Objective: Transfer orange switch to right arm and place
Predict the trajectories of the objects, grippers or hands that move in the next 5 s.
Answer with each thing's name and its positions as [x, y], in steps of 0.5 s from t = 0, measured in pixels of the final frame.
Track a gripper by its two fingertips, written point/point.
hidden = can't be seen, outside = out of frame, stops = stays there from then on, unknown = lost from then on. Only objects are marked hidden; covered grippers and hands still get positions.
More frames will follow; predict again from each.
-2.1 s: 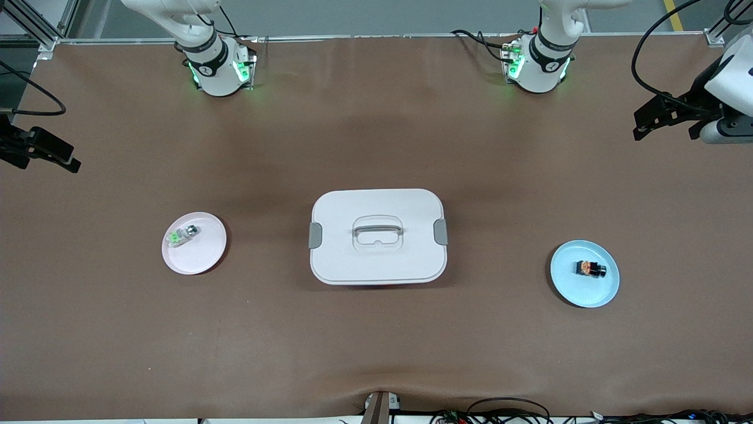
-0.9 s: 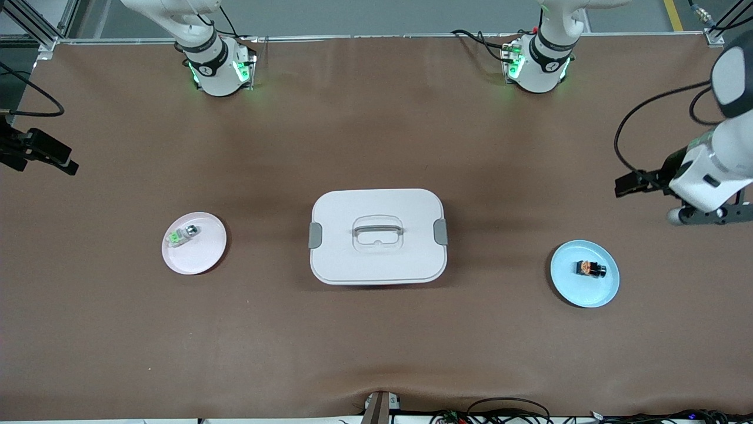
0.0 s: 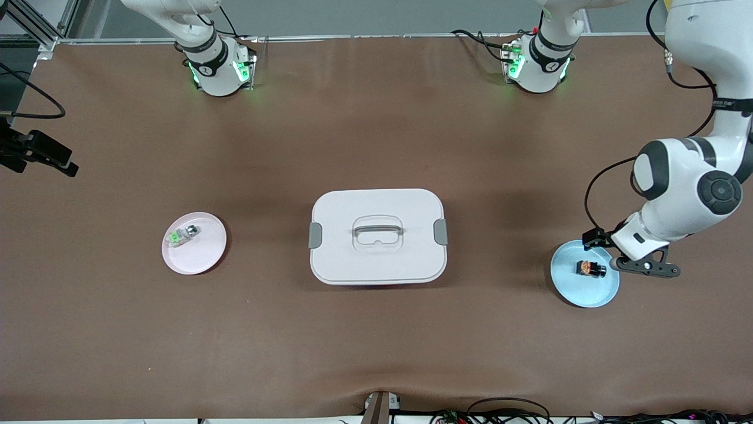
orange and black switch: [592, 269] [592, 269] [592, 269] [590, 269] [588, 269] [586, 268] [574, 263] [513, 248] [429, 219] [367, 196] [345, 185]
robot's left gripper: [587, 248]/[623, 253] [590, 254]/[623, 262] [583, 259]/[615, 266] [578, 263]/[610, 271] [577, 266]/[607, 273] [580, 272]/[604, 277] [570, 269]/[596, 267] [506, 255]/[525, 238] [422, 228]/[427, 201] [357, 204]/[355, 175] [340, 193]/[338, 164]
robot's right gripper: [25, 168]/[74, 172] [23, 172]/[71, 175] [23, 173]/[71, 176] [21, 172]/[70, 176] [21, 173]/[70, 176] [21, 172]/[69, 176] [21, 172]/[70, 175] [30, 169]/[76, 172] [34, 166]/[79, 168] [110, 175]/[138, 171] [215, 169]/[234, 155]

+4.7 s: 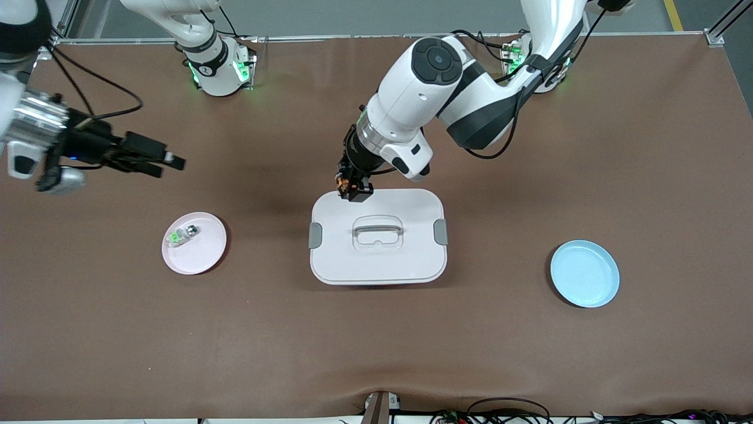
orange and black switch: [347, 186] [344, 184] [342, 184] [342, 185] [342, 185] [342, 185] [342, 186] [341, 187] [313, 195] [263, 203] [213, 205]
robot's left gripper: [345, 196]/[342, 167] [341, 194]/[338, 166] [341, 195]/[339, 167] [341, 196]/[339, 167] [341, 196]/[338, 168] [339, 195]/[337, 167] [339, 197]/[337, 169] [339, 197]/[337, 168] [349, 207]/[346, 169] [397, 225]/[403, 186] [452, 239]/[474, 206]
robot's right gripper: [163, 173]/[185, 166] [245, 169]/[265, 154] [307, 186]/[328, 174] [326, 196]/[349, 184] [329, 200]/[351, 187] [328, 200]/[348, 187] [340, 194]/[348, 188] [340, 194]/[348, 188] [329, 201]/[338, 194] [246, 213]/[254, 201] [199, 208]/[205, 196]

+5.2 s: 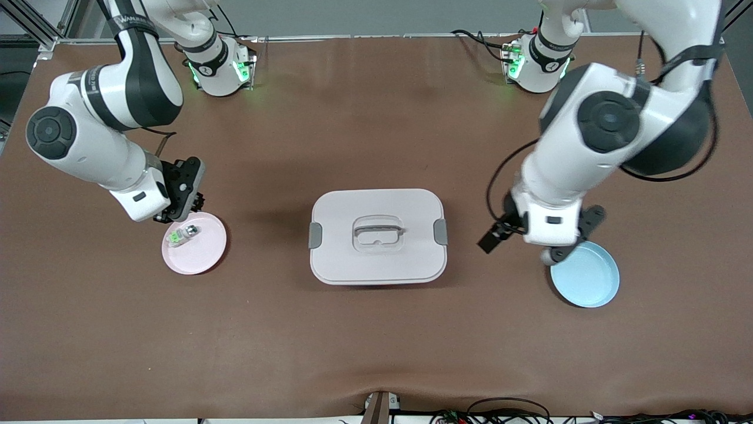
orange and black switch: [192, 206] [171, 223] [184, 235] [198, 239] [205, 240] stops
robot's left gripper: [486, 246]/[515, 218] [546, 233]/[589, 219] [585, 225]/[634, 220] [596, 224]/[645, 222] [609, 223]/[659, 220] [619, 201]/[672, 195] [620, 178]/[671, 175] [616, 169]/[667, 167] [609, 157]/[660, 156] [612, 140]/[663, 140] [614, 139]/[665, 139]
robot's right gripper: [193, 209]/[198, 197] [172, 228]/[176, 217] [186, 242]/[190, 231] [202, 241]/[204, 231] [210, 247]/[213, 236] [214, 247]/[217, 236] [215, 246]/[218, 235] [211, 254]/[220, 226] [190, 249]/[200, 216] [130, 229]/[155, 199] [101, 212]/[142, 198]

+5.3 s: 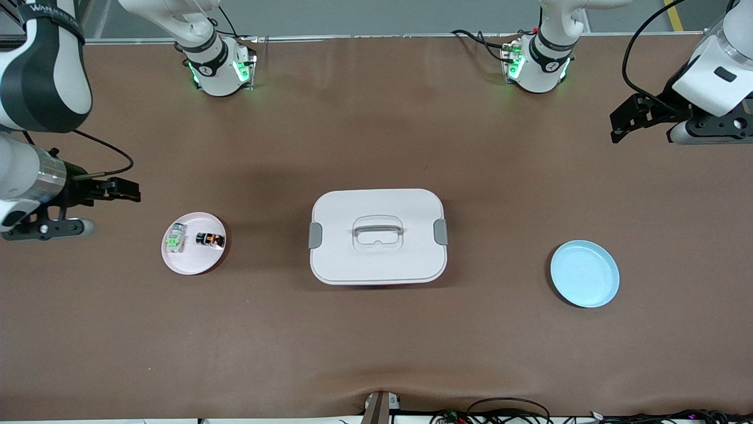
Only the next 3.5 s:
robot's right gripper: [94, 202]/[137, 197] [71, 185]/[119, 192] [52, 157]/[103, 163] [46, 153]/[97, 160] [22, 143]/[69, 149] [38, 141]/[83, 144] [38, 136]/[87, 138] [37, 134]/[87, 135]

